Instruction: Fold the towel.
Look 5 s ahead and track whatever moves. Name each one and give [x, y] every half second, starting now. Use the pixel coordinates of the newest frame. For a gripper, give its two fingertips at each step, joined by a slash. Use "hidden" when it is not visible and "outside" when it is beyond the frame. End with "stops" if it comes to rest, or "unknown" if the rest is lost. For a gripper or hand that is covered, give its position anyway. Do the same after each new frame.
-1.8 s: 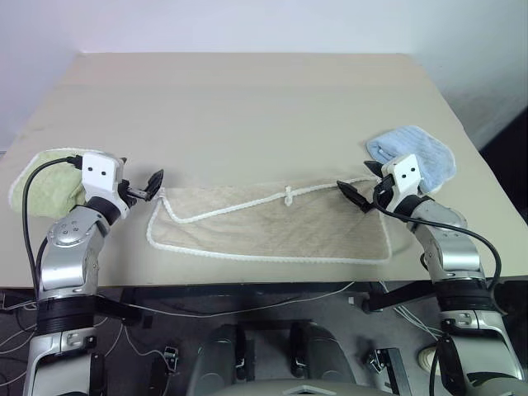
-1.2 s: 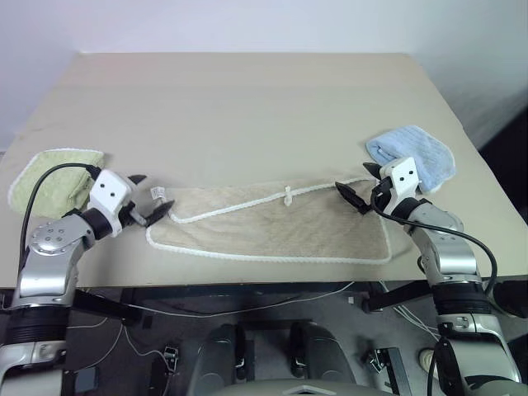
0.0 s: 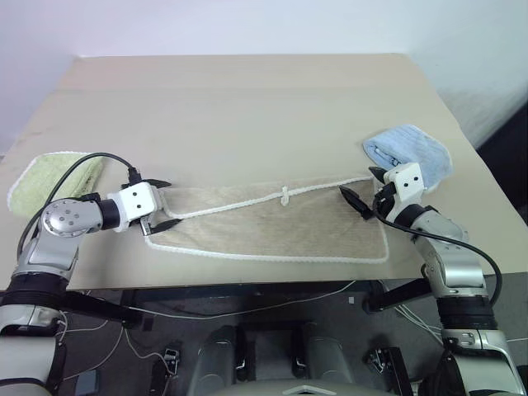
beige towel with white trim: [271, 222] [271, 222] [270, 222] [270, 221] [270, 219] [261, 174] [253, 145] [256, 183] [250, 188] stops
left gripper: [172, 184]/[182, 219] [177, 201]/[179, 218] [178, 202]/[178, 208] [177, 192]/[178, 197] [172, 184]/[174, 189] [137, 135]/[140, 139] [112, 124]/[115, 128] [129, 190]/[131, 194] [138, 184]/[140, 187] [116, 172]/[143, 187] [127, 161]/[156, 177]
right gripper: [339, 186]/[368, 167] [338, 184]/[366, 166] [346, 184]/[371, 161] [358, 186]/[378, 154] [363, 173]/[370, 163] [375, 134]/[377, 130] [384, 129]/[386, 123] [386, 180]/[387, 175] [357, 169]/[359, 165] [352, 167]/[370, 139] [358, 177]/[379, 168]

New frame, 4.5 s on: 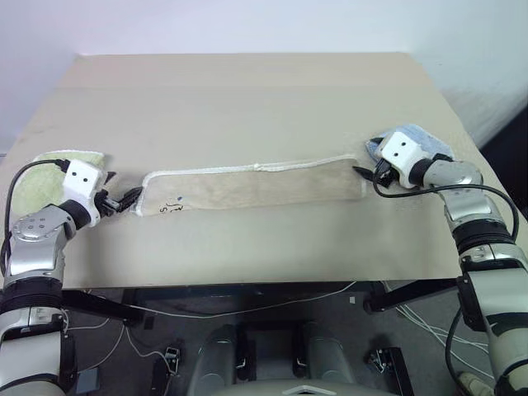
beige towel with white trim: [250, 186] [252, 185] [252, 184] [254, 183] [265, 181] [267, 181] [262, 185] stops
left gripper: [116, 172]/[143, 187] [127, 161]/[156, 177] [177, 173]/[198, 196] [182, 174]/[204, 196] [182, 172]/[204, 196] [183, 172]/[205, 195] [182, 181]/[205, 202] [183, 187]/[205, 205] [189, 200]/[207, 206] [200, 210]/[203, 209] [197, 203]/[201, 202]
right gripper: [352, 167]/[370, 139] [358, 177]/[379, 168] [340, 186]/[344, 194] [344, 168]/[351, 188] [366, 173]/[368, 178] [332, 158]/[335, 155] [293, 201]/[297, 197] [300, 198]/[312, 180] [313, 168]/[315, 165] [302, 172]/[304, 170] [303, 165]/[305, 162]

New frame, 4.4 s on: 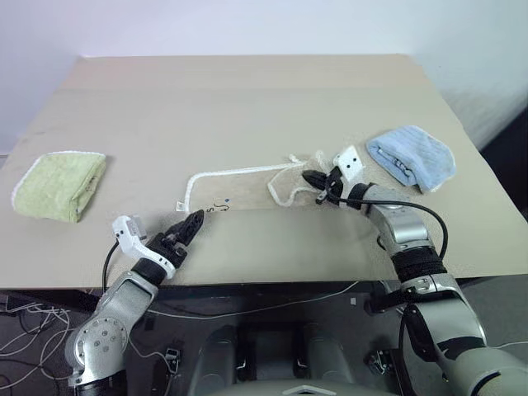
beige towel with white trim: [262, 185] [264, 184] [265, 184] [247, 182] [242, 171] [244, 176] [246, 177] [245, 178] [245, 178] [243, 178] [245, 172]
left gripper: [200, 211]/[204, 210] [198, 205]/[201, 203] [195, 198]/[199, 196] [185, 183]/[188, 181] [240, 152]/[242, 151] [273, 166]/[276, 166] [231, 169]/[238, 169] [207, 177]/[210, 177] [182, 178]/[186, 178] [164, 179]/[167, 181] [167, 181]/[171, 182]
right gripper: [302, 174]/[304, 172] [303, 166]/[305, 163] [304, 158]/[306, 155] [305, 153]/[308, 150] [308, 153]/[310, 150] [314, 155]/[316, 151] [283, 157]/[286, 154] [265, 170]/[268, 168] [265, 178]/[268, 179] [260, 183]/[263, 186] [262, 177]/[266, 179]

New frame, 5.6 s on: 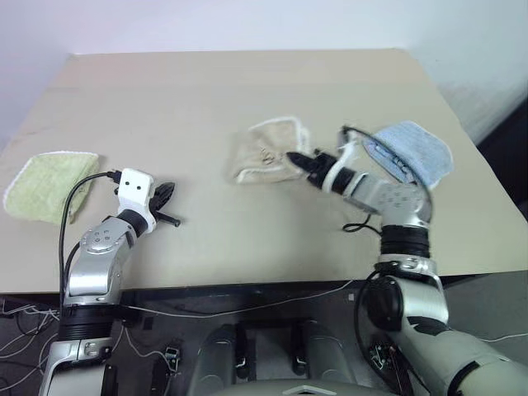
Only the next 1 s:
beige towel with white trim: [271, 151] [350, 144] [430, 137]
left gripper: [172, 183]/[175, 184] [184, 184]/[188, 185] [197, 185]/[201, 186]
right gripper: [286, 153]/[289, 157] [359, 145]/[361, 148] [431, 136]/[433, 140]

